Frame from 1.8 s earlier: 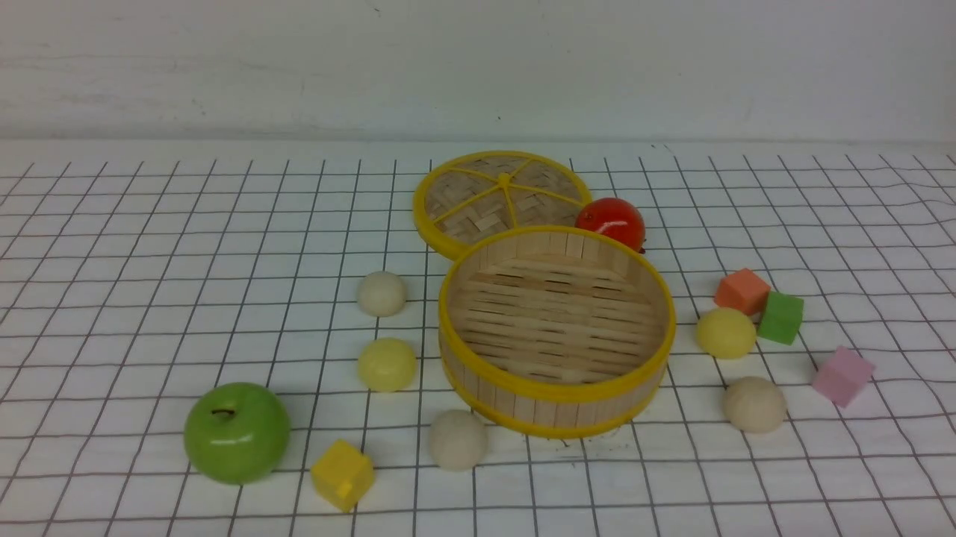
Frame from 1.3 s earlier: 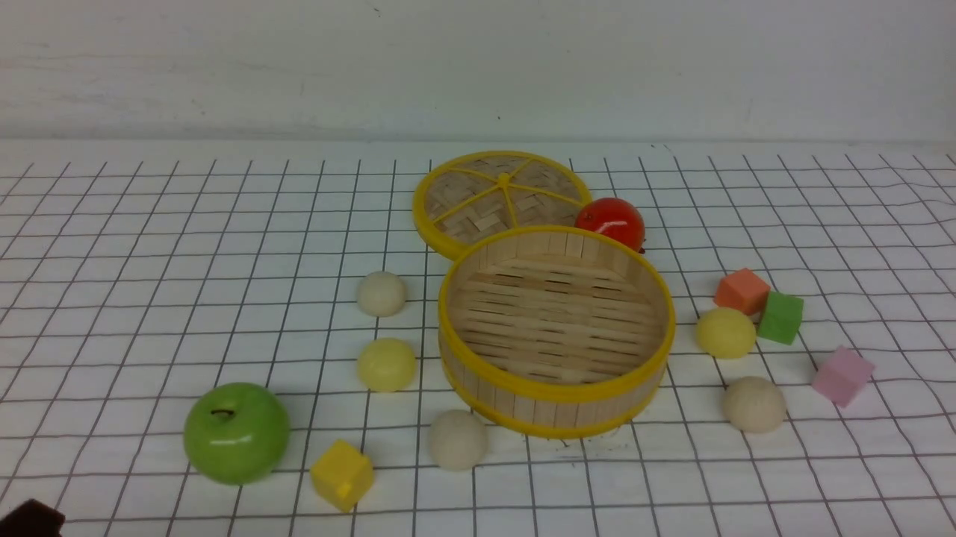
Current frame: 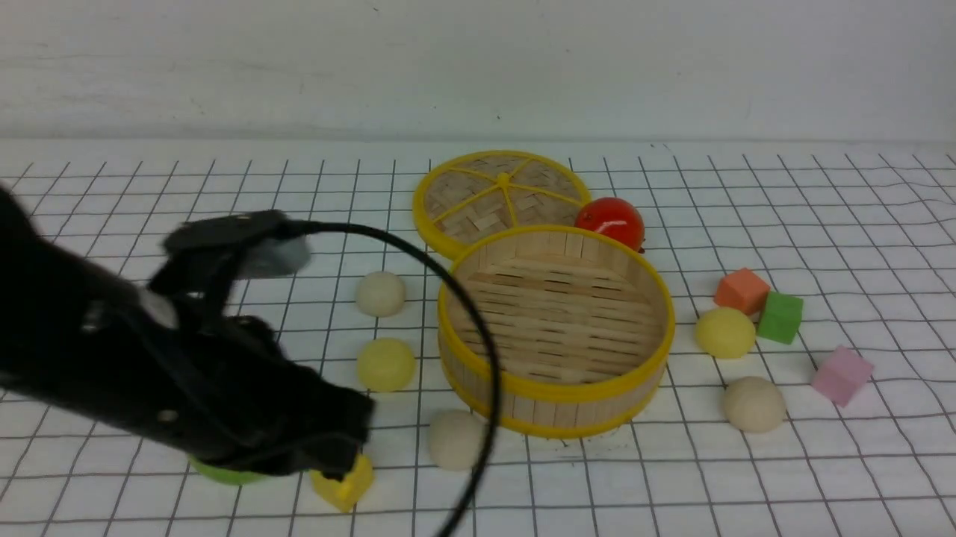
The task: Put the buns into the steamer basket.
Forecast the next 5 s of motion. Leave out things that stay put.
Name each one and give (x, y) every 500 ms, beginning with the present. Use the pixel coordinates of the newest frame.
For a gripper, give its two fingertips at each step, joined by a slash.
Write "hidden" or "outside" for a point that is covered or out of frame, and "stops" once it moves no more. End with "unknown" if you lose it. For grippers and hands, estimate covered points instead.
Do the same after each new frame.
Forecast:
white bun: (459, 440) (459, 440) (459, 437) (459, 434) (459, 431) (500, 383) (528, 350) stops
yellow bun: (387, 364) hidden hidden hidden (387, 364) (387, 364) (387, 364) (387, 364) (387, 364) (387, 364) (407, 342)
robot's left gripper: (345, 451)/(345, 451) (449, 421)/(450, 421) (447, 406)/(475, 420) (451, 409)/(478, 423) (466, 409)/(466, 409) (537, 313)/(541, 314) (484, 284)/(529, 298) (360, 341)/(380, 346) (375, 338)/(406, 347) (384, 347)/(407, 355) (396, 331)/(396, 331)

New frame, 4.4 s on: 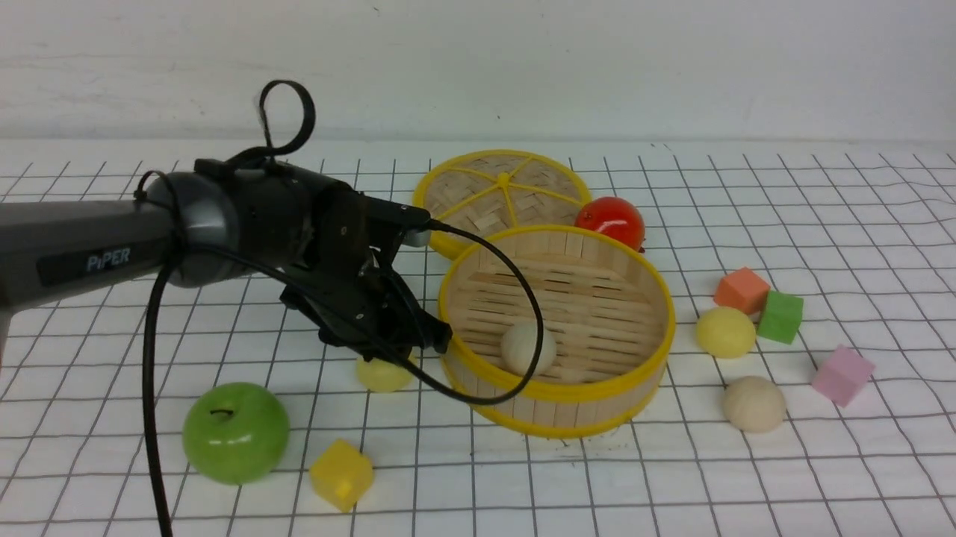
yellow bun: (387, 364) (387, 364) (488, 254) (488, 309) stops
white bun: hidden hidden (381, 294) (381, 294) (381, 294) (381, 294) (381, 295) (388, 265) (468, 271) (521, 275) (524, 273)
robot's left gripper: (381, 348)/(409, 356) (396, 345)/(396, 345) (491, 230)/(491, 230) (481, 278)/(504, 288) (352, 245)/(379, 251) (371, 253)/(399, 260) (375, 276)/(402, 283) (391, 255)/(391, 255) (535, 232)/(536, 233) (503, 237)/(544, 251) (365, 155)/(365, 155)

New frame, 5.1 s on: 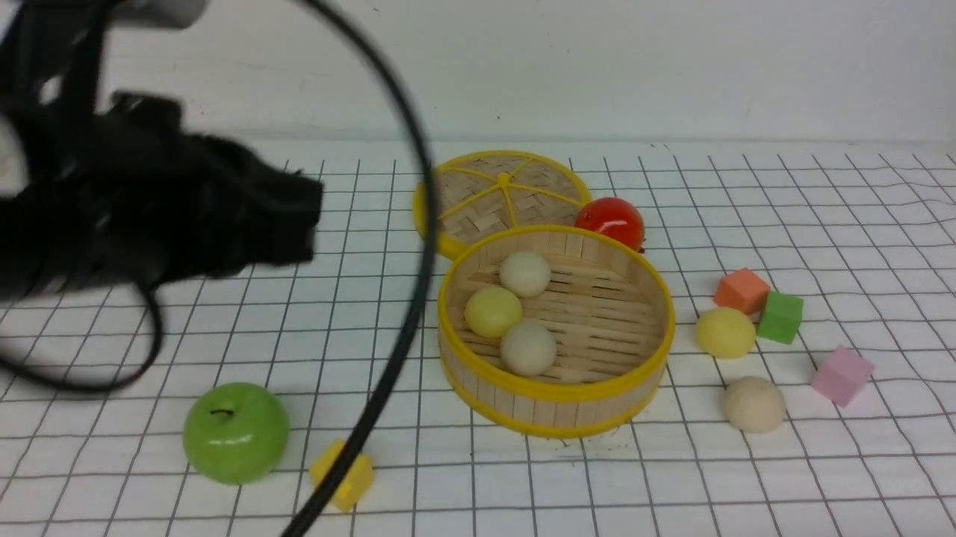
white bun: (754, 404) (754, 404) (754, 404) (754, 404) (754, 404) (754, 404) (751, 376) (633, 310) (618, 340) stops
robot's left gripper: (310, 199)/(310, 199) (148, 460)/(148, 460) (163, 527)/(163, 527) stops
robot's right gripper: outside outside outside (830, 426)/(832, 426) (753, 383)/(785, 380) (737, 382)/(764, 379) (746, 356)/(749, 356) (630, 288)/(633, 288) (596, 305)/(635, 298) (716, 320)/(753, 318) (712, 308)/(744, 308)

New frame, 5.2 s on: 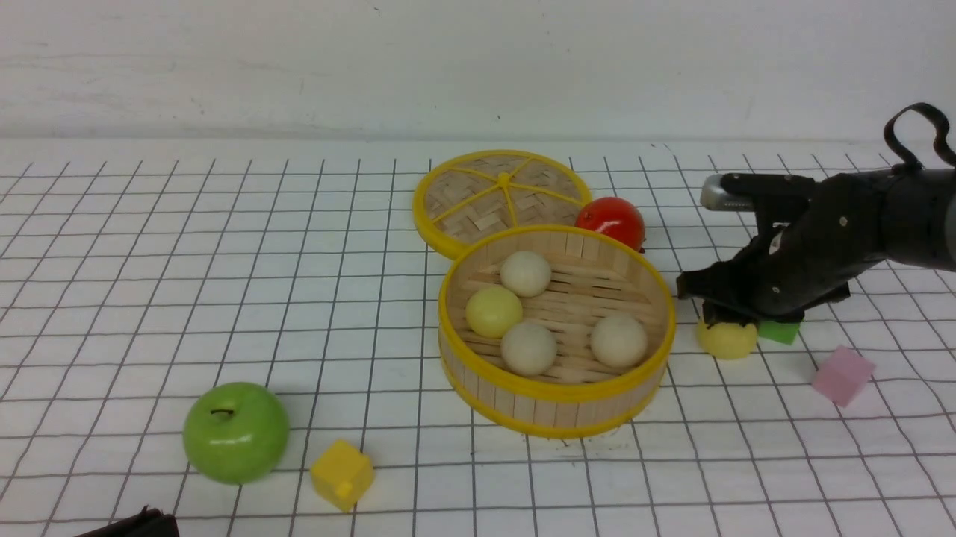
yellow bun: (727, 334) (715, 291) (702, 248) (619, 271) (575, 292) stops
robot's left gripper: (160, 529)/(167, 532) (159, 528)/(168, 533) (158, 528)/(169, 534) (158, 527)/(170, 534) (157, 528)/(170, 535) (156, 527)/(172, 535) (155, 527)/(173, 536) (155, 527)/(173, 536) (154, 527)/(174, 536) (154, 525)/(174, 536) (18, 535)/(18, 535)
robot's right gripper: (705, 315)/(737, 315) (718, 321)/(721, 321) (702, 226)/(704, 226) (582, 269)/(589, 267) (594, 234)/(649, 220) (879, 333)/(879, 333) outside outside outside stops

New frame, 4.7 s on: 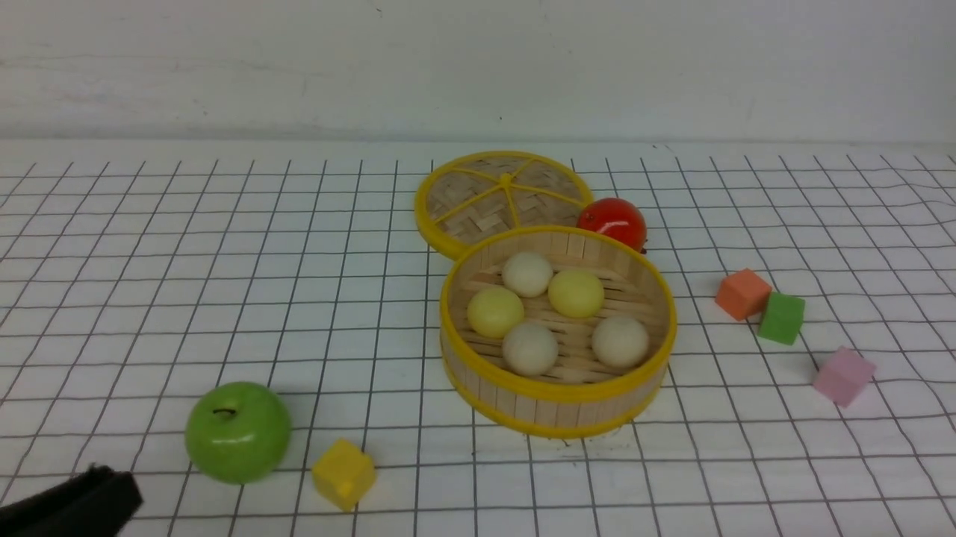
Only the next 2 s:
robot's left gripper: (117, 487)/(135, 494) outside stops

